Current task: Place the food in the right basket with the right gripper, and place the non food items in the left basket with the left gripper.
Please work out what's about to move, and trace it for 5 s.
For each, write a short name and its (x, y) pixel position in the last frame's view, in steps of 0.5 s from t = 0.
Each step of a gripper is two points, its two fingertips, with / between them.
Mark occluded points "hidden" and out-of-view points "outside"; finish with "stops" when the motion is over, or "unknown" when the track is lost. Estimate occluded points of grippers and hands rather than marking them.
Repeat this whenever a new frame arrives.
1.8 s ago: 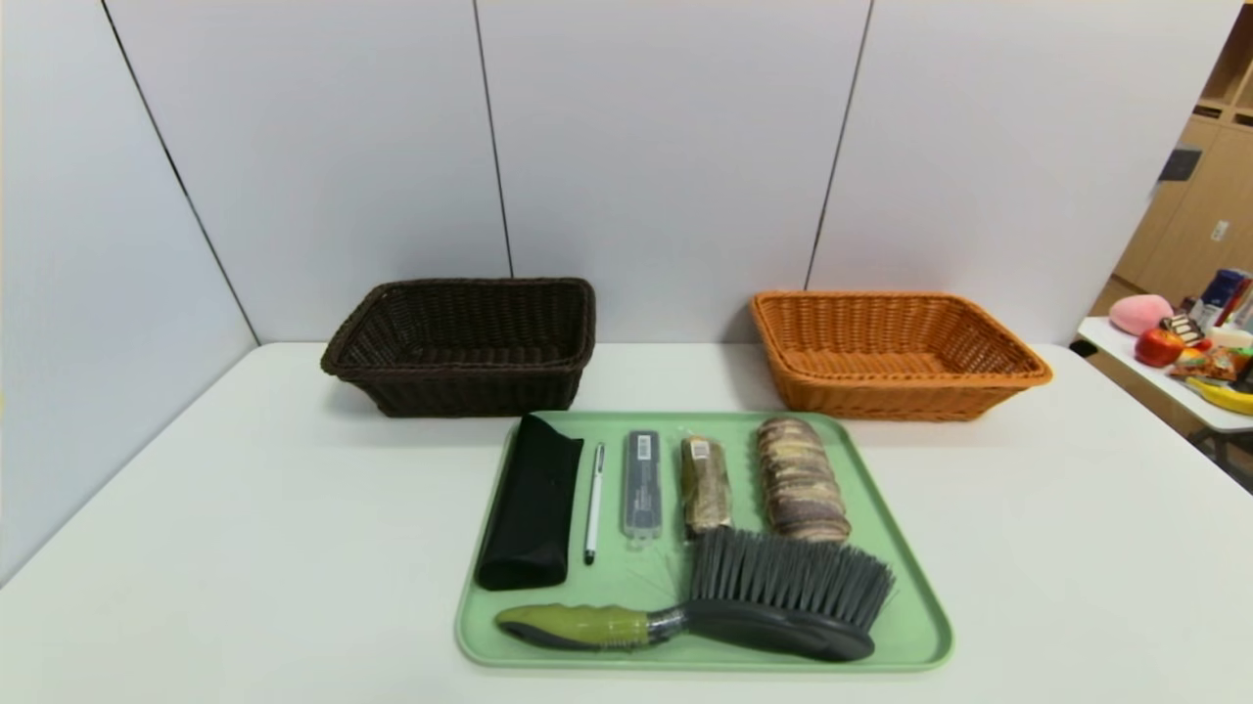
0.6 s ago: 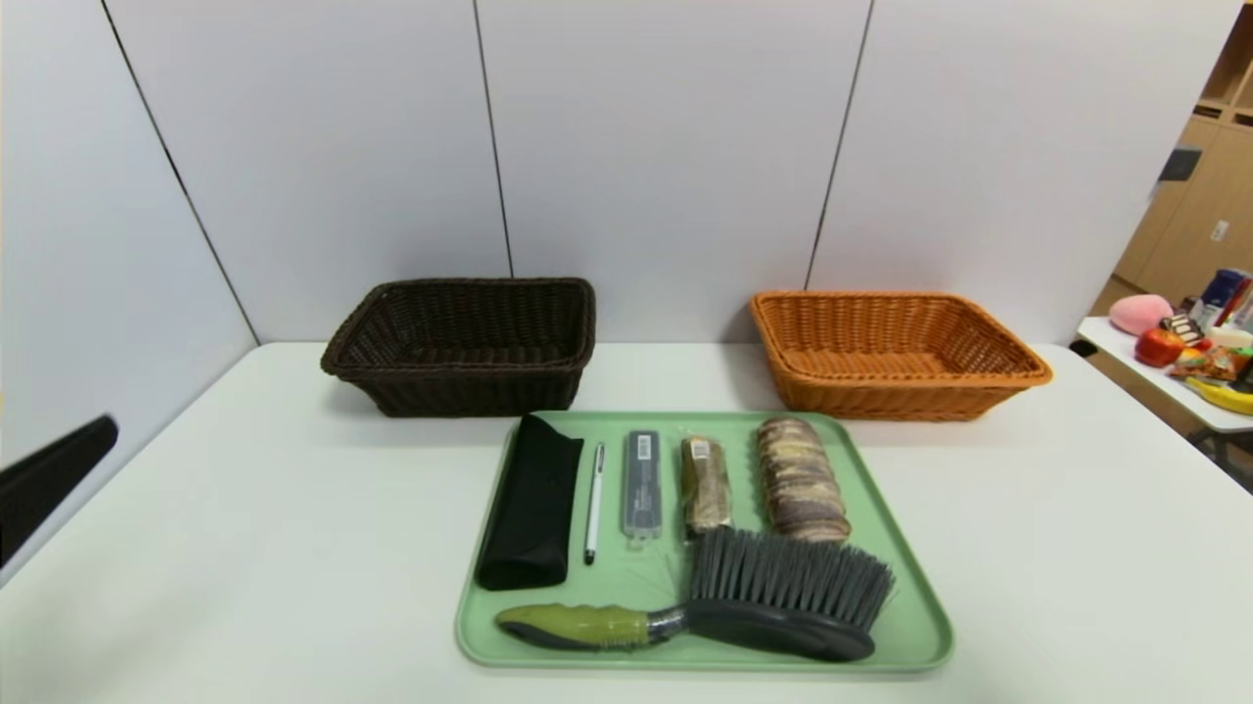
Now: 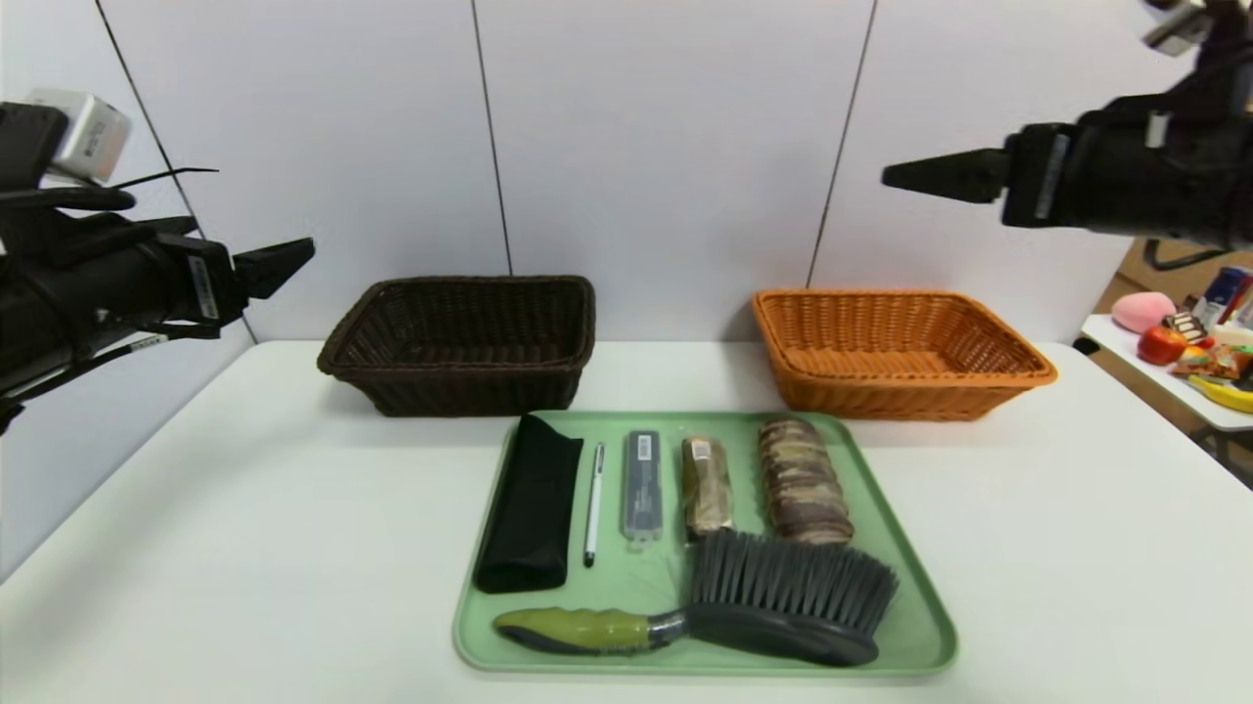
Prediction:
striped bread loaf: (803, 481) (803, 481) (803, 481) (803, 481) (803, 481) (805, 482) (803, 481) (786, 390) (901, 273) (963, 234) (952, 277)
robot's left gripper: (197, 237)/(303, 253) (231, 253)/(329, 271) (245, 267)/(340, 284) (245, 269)/(340, 283) (251, 282)/(345, 295) (241, 280)/(335, 292) (234, 280)/(329, 291) (228, 279)/(324, 291) (212, 284)/(311, 295) (205, 278)/(306, 288) (208, 271)/(309, 279)
robot's right gripper: (909, 179)/(992, 178) (763, 338)/(851, 337) (756, 401)/(843, 401) (759, 440)/(845, 441) (769, 478)/(855, 477) (762, 480)/(842, 478) (785, 481)/(814, 479) (778, 384)/(784, 384) (909, 197)/(917, 197) (969, 238)/(976, 238) (948, 282)/(954, 282)

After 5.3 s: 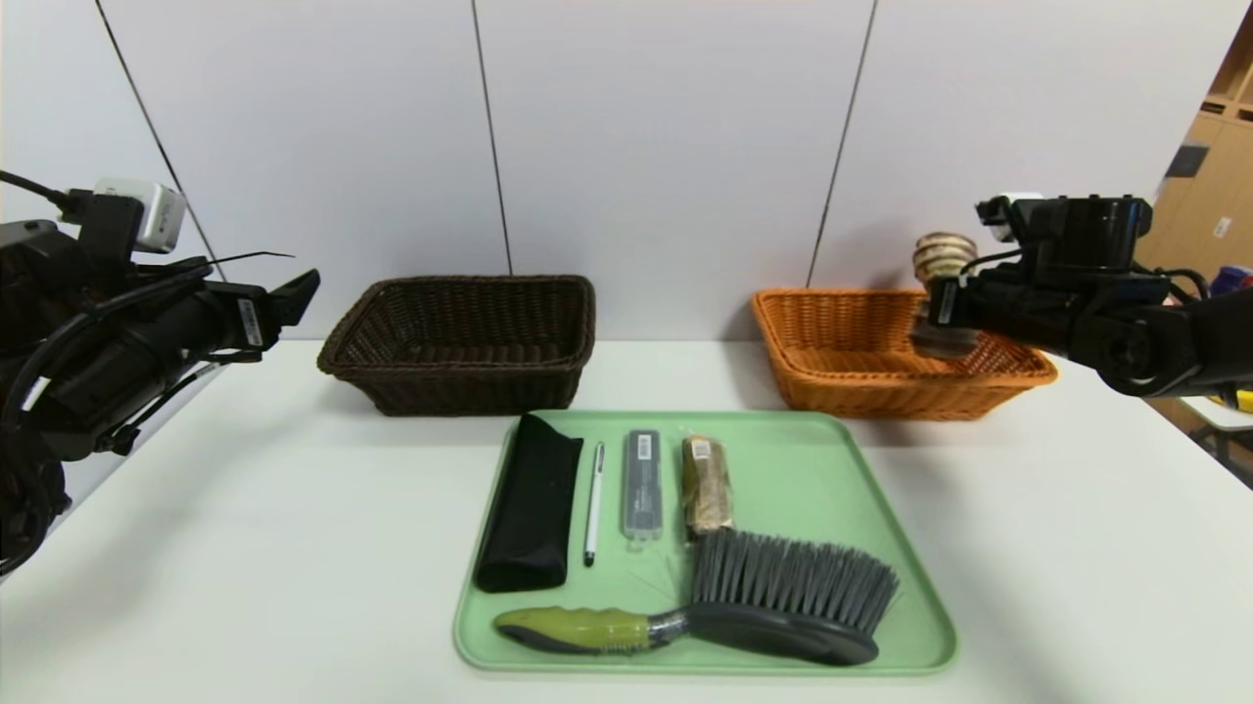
striped bread loaf: (946, 295) (939, 296) (933, 297) (925, 312) (926, 340) (926, 344) (926, 344) hidden hidden (926, 344) (926, 344)
robot's left gripper: (213, 274)/(312, 283) (215, 276)/(314, 285) (214, 277)/(313, 286) (213, 276)/(312, 285) (206, 270)/(307, 279) (198, 277)/(301, 286) (192, 284)/(297, 294) (192, 297)/(297, 307) (194, 306)/(298, 315) stops
robot's right gripper: (945, 292)/(951, 292) (943, 286)/(950, 286) (936, 288)/(964, 288) (925, 289)/(986, 288) (927, 280)/(1003, 279) (872, 259)/(957, 246) (778, 308)/(866, 302) (701, 404)/(796, 410) (697, 466)/(790, 462) (693, 481)/(783, 475) (676, 482)/(764, 475)

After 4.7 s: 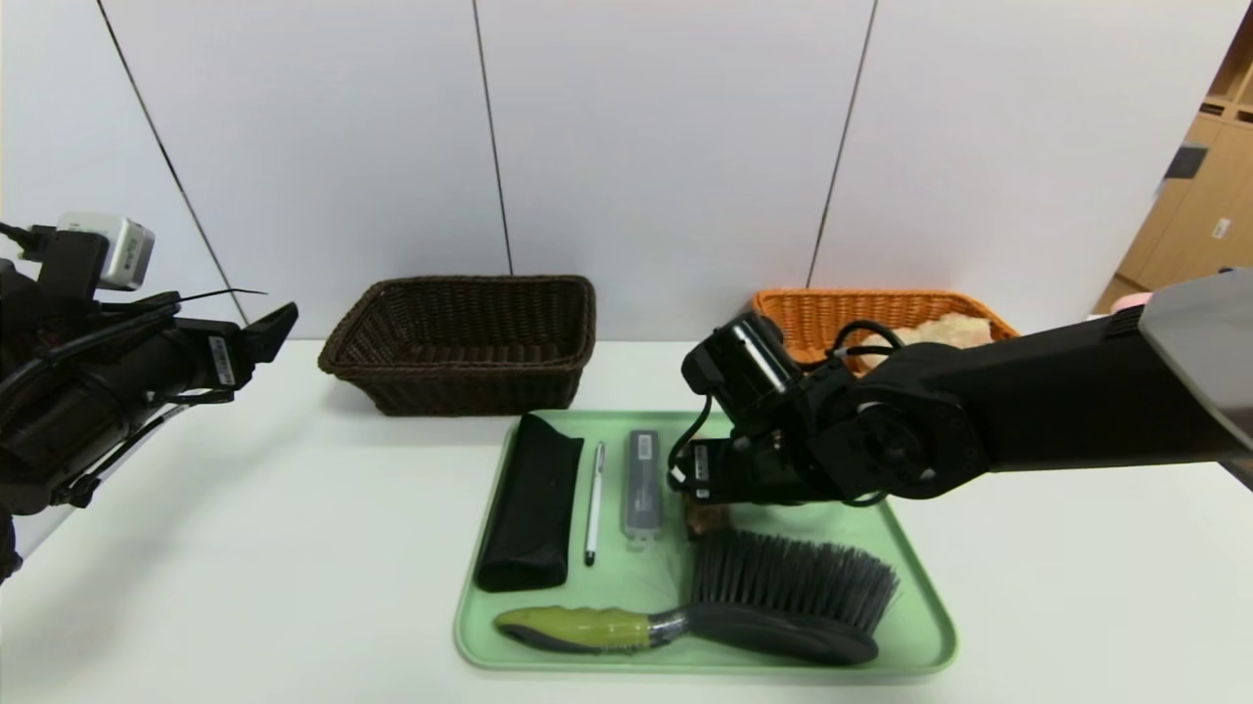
wrapped brown snack bar: (705, 487) (706, 487) (722, 483) (779, 411) (836, 339) (885, 276) (846, 336) (840, 347) (840, 348) (840, 348) hidden
robot's left gripper: (187, 310)/(291, 317) (187, 312)/(291, 320) (187, 315)/(290, 322) (188, 316)/(291, 322) (188, 315)/(291, 322) (187, 314)/(290, 321) (187, 317)/(290, 324) (188, 318)/(291, 324) (186, 319)/(289, 325) (178, 324)/(284, 330) (161, 321)/(270, 328)
robot's right gripper: (683, 480)/(772, 474) (674, 482)/(757, 473) (706, 479)/(727, 476) (721, 398)/(730, 397) (874, 241)/(883, 240) (881, 266)/(890, 266) (842, 302)/(881, 298) (834, 272)/(899, 267) (810, 236)/(892, 226) (714, 299)/(806, 292) (646, 413)/(738, 400)

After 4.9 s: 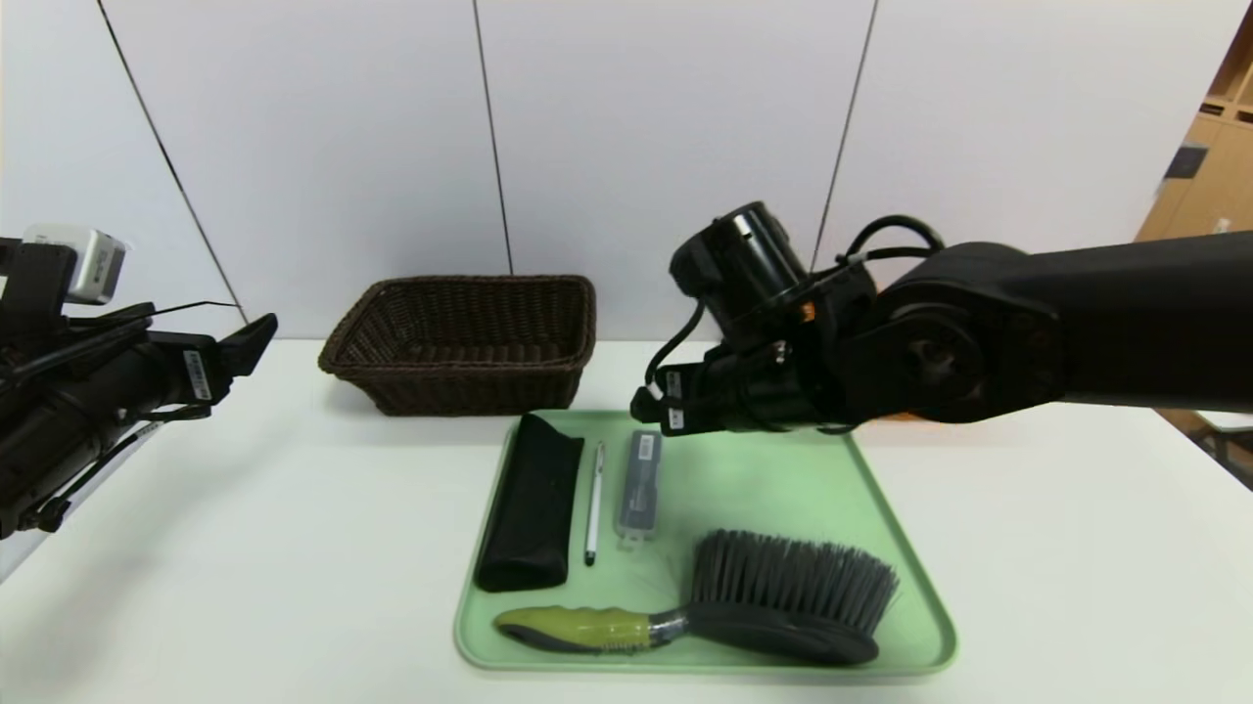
gray plastic case: (638, 485) (639, 485) (640, 485) (642, 487) (649, 487) (659, 483) (667, 435) (633, 305) (546, 187) (507, 259) (517, 342)
robot's left gripper: (164, 322)/(273, 329) (153, 328)/(264, 335) (152, 329)/(263, 334) (140, 327)/(253, 332) (134, 325)/(248, 330) (128, 323)/(244, 329) (126, 324)/(242, 329) (121, 326)/(239, 331) stops
robot's right gripper: (651, 401)/(744, 390) (634, 463)/(720, 443) (624, 474)/(709, 453) (631, 483)/(715, 460) (631, 483)/(716, 460) (650, 478)/(694, 466) (657, 447)/(682, 441) (636, 313)/(663, 310) (522, 159)/(553, 156) (497, 258)/(522, 249) (518, 284)/(563, 266)

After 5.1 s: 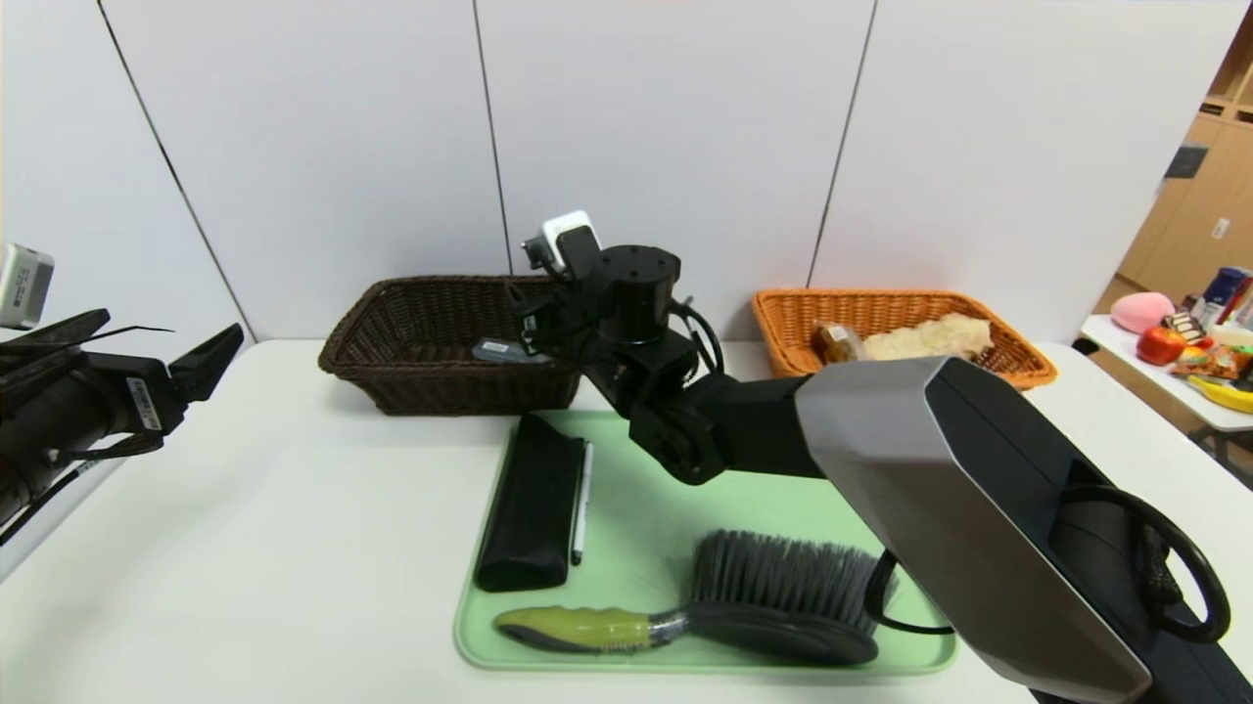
white pen: (583, 503) (583, 503) (583, 503) (583, 503) (583, 503) (592, 504) (607, 507) (622, 511) stops
black glasses pouch: (531, 505) (531, 505) (531, 505) (531, 505) (531, 505) (543, 505) (561, 507) (568, 496) (564, 439) (509, 325) (469, 276)
robot's left gripper: (115, 330)/(236, 340) (120, 310)/(242, 323) (318, 308)/(423, 336) (437, 446)/(539, 479) (505, 475)/(602, 493) (509, 493)/(603, 509) (532, 495)/(594, 506) (558, 496)/(571, 498) (556, 421)/(560, 422) (493, 302)/(497, 302) (452, 244)/(456, 245)
robot's right gripper: (517, 285)/(566, 266) (534, 236)/(606, 216) (711, 111)/(811, 85) (973, 142)/(1109, 108) (1038, 140)/(1186, 113) (1046, 140)/(1195, 113) (1042, 152)/(1188, 128) (1040, 155)/(1186, 132) (1033, 175)/(1176, 151) (1022, 195)/(1163, 170) (1020, 209)/(1158, 189)

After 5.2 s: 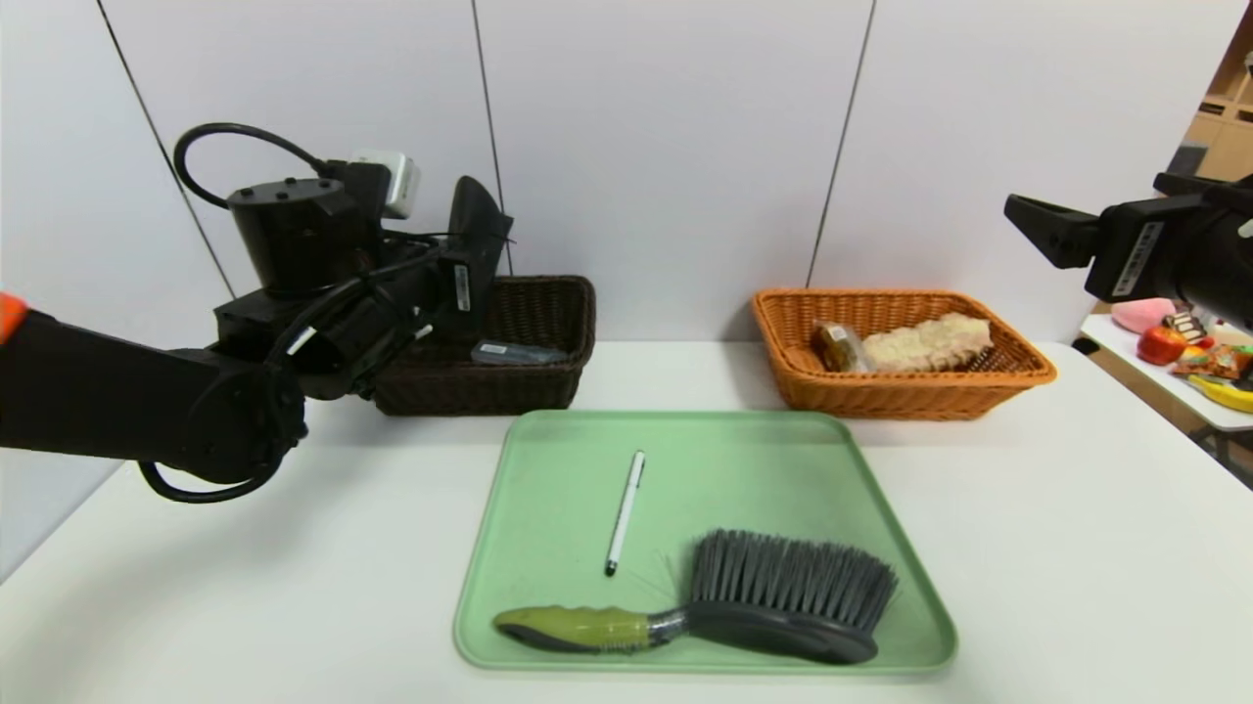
black glasses pouch: (462, 264) (463, 268) (468, 279) (477, 304) hidden hidden (482, 315) stops
robot's left gripper: (458, 252)/(461, 253) (461, 272)/(464, 272) (451, 266)/(469, 268) (422, 236)/(482, 243) (487, 245)/(578, 269) (537, 395)/(649, 424) (603, 457)/(709, 459) (588, 500)/(685, 507) (596, 506)/(690, 517) (616, 510)/(661, 516) (632, 510)/(635, 510)
robot's right gripper: (1022, 211)/(1159, 192) (1021, 218)/(1157, 200) (1020, 219)/(1155, 200) (1019, 228)/(1153, 209) (1025, 234)/(1161, 218) (1046, 230)/(1186, 215) (1060, 242)/(1202, 227) (1062, 246)/(1205, 231) (1065, 250)/(1207, 235) (1063, 257)/(1204, 241) (1058, 264)/(1198, 247)

